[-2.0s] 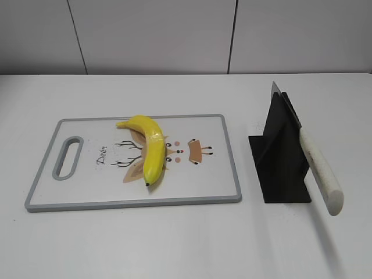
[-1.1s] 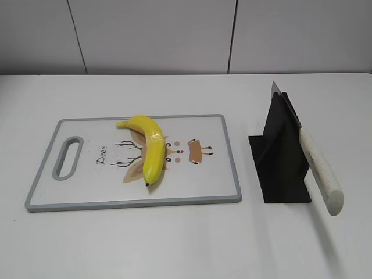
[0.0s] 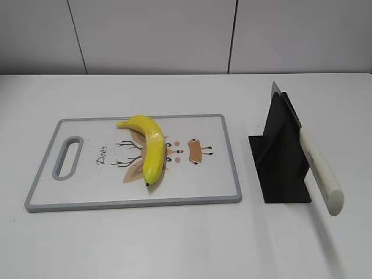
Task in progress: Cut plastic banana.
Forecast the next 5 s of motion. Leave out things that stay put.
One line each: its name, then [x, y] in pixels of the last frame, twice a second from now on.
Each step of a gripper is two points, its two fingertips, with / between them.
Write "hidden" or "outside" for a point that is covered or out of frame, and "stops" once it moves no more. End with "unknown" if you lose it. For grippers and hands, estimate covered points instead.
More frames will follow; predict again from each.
white-handled knife: [307, 146] [307, 146] [307, 146] [307, 146] [307, 146] [307, 146] [307, 146] [307, 145] [310, 136] [310, 115] [292, 79]
robot's right gripper: outside outside outside [334, 146]/outside [296, 174]/[337, 174] [309, 179]/[334, 178] [306, 186]/[329, 185] [305, 183]/[318, 183] [310, 164]/[324, 164] [322, 138]/[335, 139] [309, 82]/[320, 80]

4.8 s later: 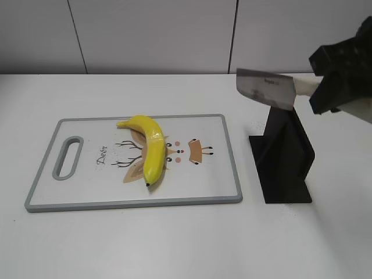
white-handled knife: [305, 94] [266, 46] [226, 58] [180, 85] [151, 91] [142, 91] [149, 89] [159, 89] [166, 95] [172, 102] [176, 97]
robot's left gripper: outside outside outside [26, 48]/[33, 85] [80, 72]/[76, 97] [92, 83]/[87, 106] [93, 100]/[93, 102] [121, 108]/[121, 109] [131, 134]/[131, 134] [135, 146]/[135, 147] [129, 111]/[129, 111]
robot's right gripper: [315, 110]/[327, 109] [282, 50]/[292, 47] [248, 68]/[253, 62] [222, 83]/[222, 75] [198, 89]/[197, 81] [191, 95]/[190, 87] [191, 92]/[190, 84] [216, 107]/[215, 100] [220, 135]/[219, 128] [221, 147]/[220, 141] [224, 108]/[223, 101]

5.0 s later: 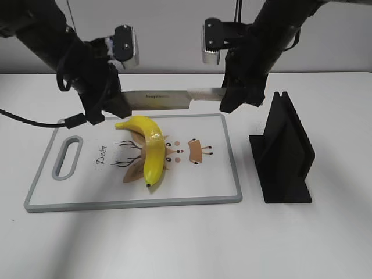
white-handled knife: [176, 98] [178, 87] [180, 74] [181, 44] [213, 12] [257, 17] [308, 46] [328, 91] [323, 102] [313, 117] [311, 130]
robot's left gripper: [130, 115]/[130, 115] [122, 89]/[122, 89] [124, 66]/[124, 97] [31, 22]/[57, 47] outside outside outside outside stops
robot's right gripper: [223, 113]/[222, 106] [225, 90]/[224, 83] [227, 90]/[226, 83] [229, 60]/[229, 53] [231, 38]/[237, 35] [257, 43]/[266, 43] [317, 73]/[330, 74] [331, 126]/[344, 128] [326, 129]/[339, 130] [315, 142]/[328, 142] [313, 157]/[325, 157]

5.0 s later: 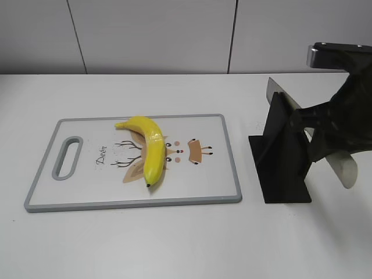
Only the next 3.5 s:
white-handled knife: [310, 131] [312, 136] [307, 145] stops
robot's right gripper: [313, 158]/[325, 158] [316, 165]/[329, 165] [310, 166]/[341, 166] [333, 117]/outside outside outside stops

